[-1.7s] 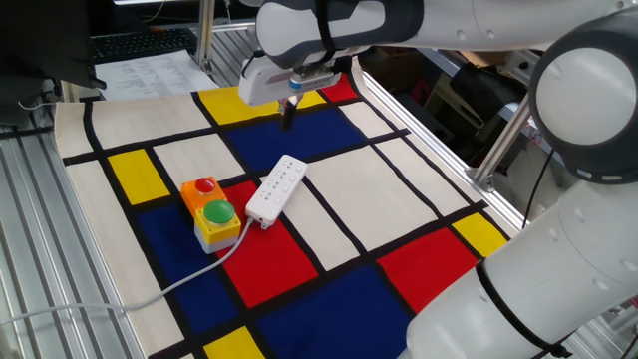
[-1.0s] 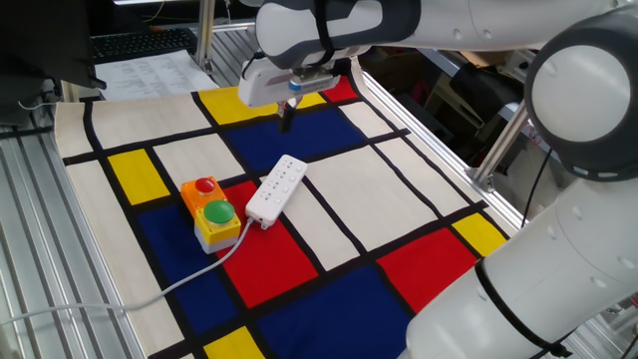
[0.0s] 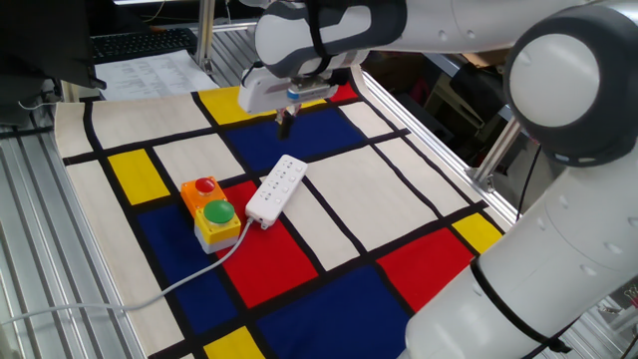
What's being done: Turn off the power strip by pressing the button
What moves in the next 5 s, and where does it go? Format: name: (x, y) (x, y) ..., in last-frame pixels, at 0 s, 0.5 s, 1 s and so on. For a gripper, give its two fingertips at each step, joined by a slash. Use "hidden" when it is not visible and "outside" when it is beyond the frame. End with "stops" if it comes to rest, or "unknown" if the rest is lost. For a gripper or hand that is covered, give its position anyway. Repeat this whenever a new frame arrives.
gripper: (282, 139)/(282, 139) (285, 140)/(285, 140) (284, 153)/(284, 153) (285, 152)/(285, 152) (285, 152)/(285, 152) (286, 153)/(286, 153) (288, 152)/(288, 152) (287, 151)/(287, 151) (287, 151)/(287, 151) (283, 158)/(283, 158) (277, 169)/(277, 169)

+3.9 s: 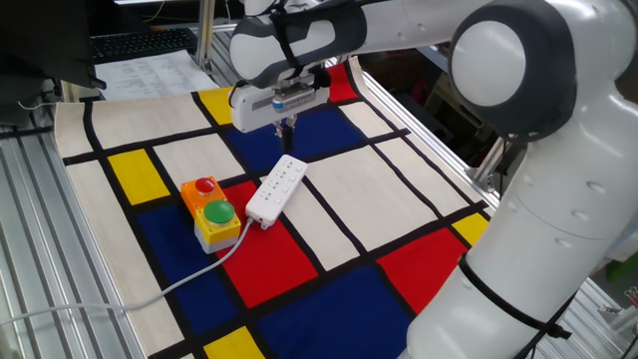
gripper: (287, 151)/(287, 151) (285, 154)/(285, 154) (278, 167)/(278, 167) (274, 176)/(274, 176) (274, 176)/(274, 176) (274, 176)/(274, 176) (289, 174)/(258, 189) (294, 172)/(264, 187) (296, 174)/(267, 189) (299, 174)/(269, 190) (300, 176)/(272, 191)

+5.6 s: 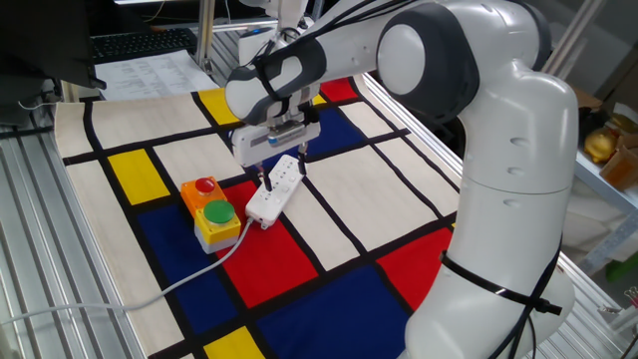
gripper: (300, 176)/(271, 190) (302, 175)/(272, 190) (314, 179)/(286, 194) (316, 176)/(287, 190) (312, 182)/(281, 196) (311, 179)/(282, 194) (311, 184)/(281, 198) stops

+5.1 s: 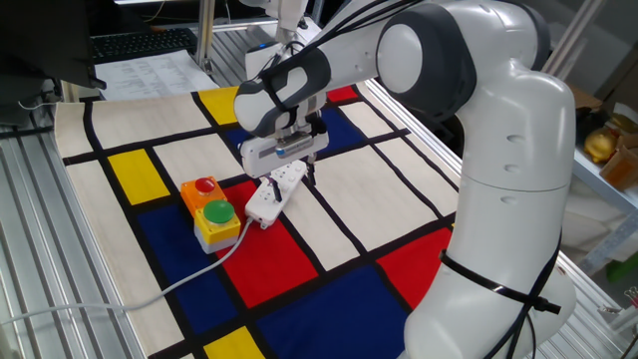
gripper: (310, 186)/(281, 201) (310, 185)/(281, 200) (309, 175)/(279, 190) (309, 158)/(278, 171) (307, 138)/(274, 150) (307, 131)/(274, 142) (311, 127)/(277, 135) (310, 124)/(275, 133) stops

